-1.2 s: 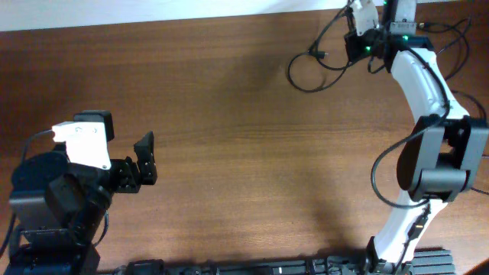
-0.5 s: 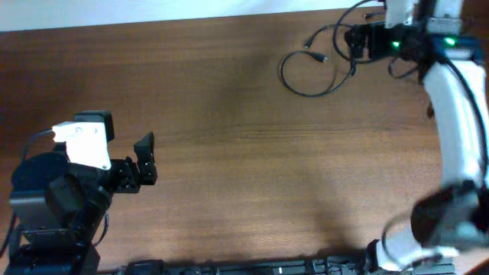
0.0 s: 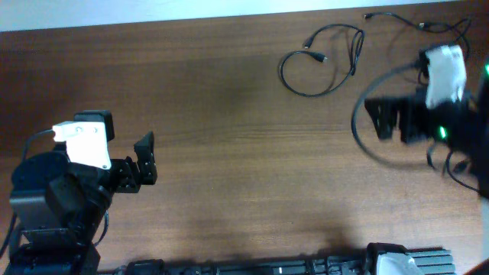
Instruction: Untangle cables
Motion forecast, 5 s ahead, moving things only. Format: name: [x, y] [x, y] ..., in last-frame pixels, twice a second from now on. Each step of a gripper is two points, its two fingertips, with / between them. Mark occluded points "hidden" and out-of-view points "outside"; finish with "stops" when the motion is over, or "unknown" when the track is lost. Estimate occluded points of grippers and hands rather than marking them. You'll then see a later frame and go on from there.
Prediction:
robot's left gripper: [99, 134]/[152, 134] [99, 134]/[151, 134] [99, 134]/[152, 134] [99, 134]/[152, 134] [99, 134]/[152, 134] [99, 134]/[152, 134] [99, 134]/[152, 134] [99, 134]/[152, 134] [101, 169]/[154, 171] [128, 162]/[174, 169] [148, 157]/[188, 166]
robot's right gripper: [366, 106]/[413, 94] [374, 199]/[431, 178] [369, 199]/[422, 179] [360, 195]/[412, 178] [344, 149]/[388, 136] [350, 149]/[391, 145] stops

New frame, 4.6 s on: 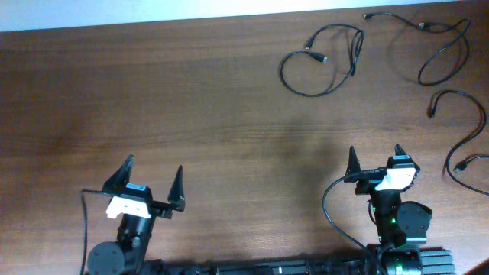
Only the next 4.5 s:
robot's left gripper: [133, 155]/[178, 165] [146, 159]/[186, 166] [137, 159]/[178, 164] [137, 160]/[179, 164] [131, 162]/[172, 162] stops

